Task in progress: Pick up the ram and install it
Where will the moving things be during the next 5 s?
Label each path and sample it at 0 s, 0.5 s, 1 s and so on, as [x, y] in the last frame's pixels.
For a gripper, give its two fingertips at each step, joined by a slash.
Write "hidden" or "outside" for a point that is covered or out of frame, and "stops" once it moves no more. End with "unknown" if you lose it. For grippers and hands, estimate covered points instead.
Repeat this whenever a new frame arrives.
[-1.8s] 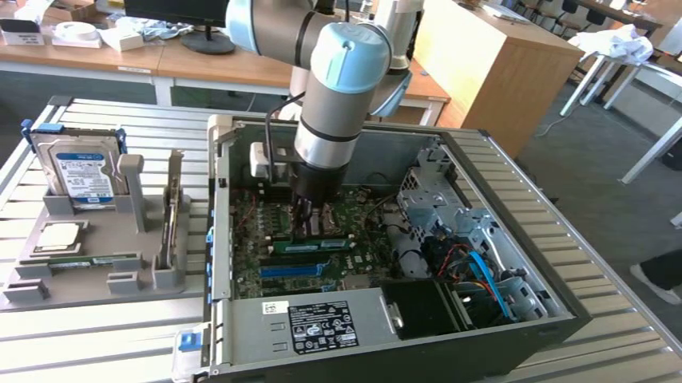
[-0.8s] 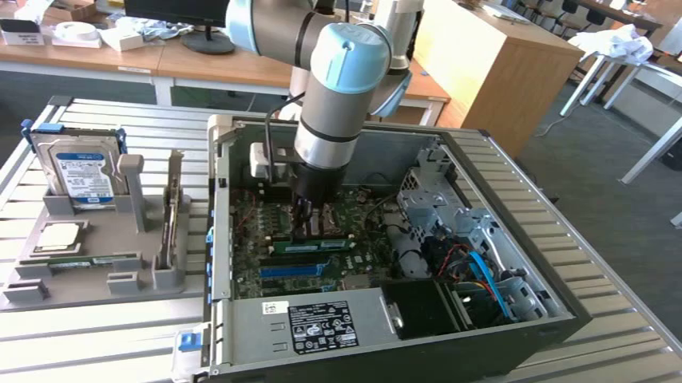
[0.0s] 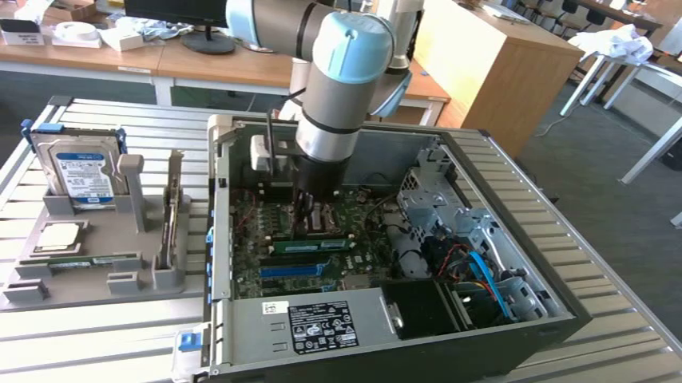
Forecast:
gripper: [298, 238]/[298, 238] [299, 234]/[299, 234] [300, 229]/[300, 230] [301, 225]/[301, 225] [301, 221]/[301, 221] [302, 218]/[302, 218] [303, 214]/[303, 214] [304, 208]/[304, 208] [306, 202]/[306, 203] [307, 197]/[307, 197] [308, 193]/[308, 193]

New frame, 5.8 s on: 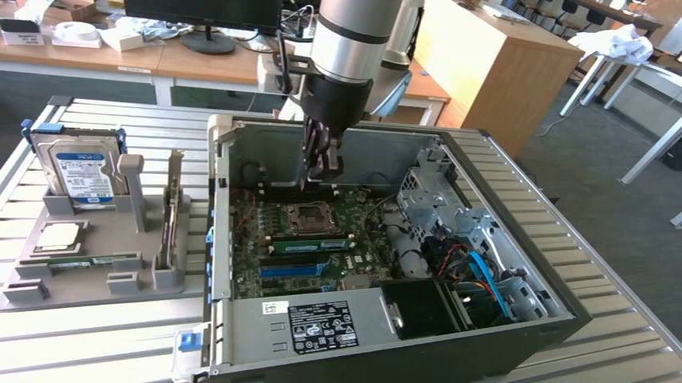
gripper: [308, 189]/[308, 190] [309, 189]/[309, 189] [312, 189]/[312, 190] [317, 189]/[317, 190] [322, 190]/[322, 190] [327, 190]/[327, 190] [331, 190]/[331, 190] stops

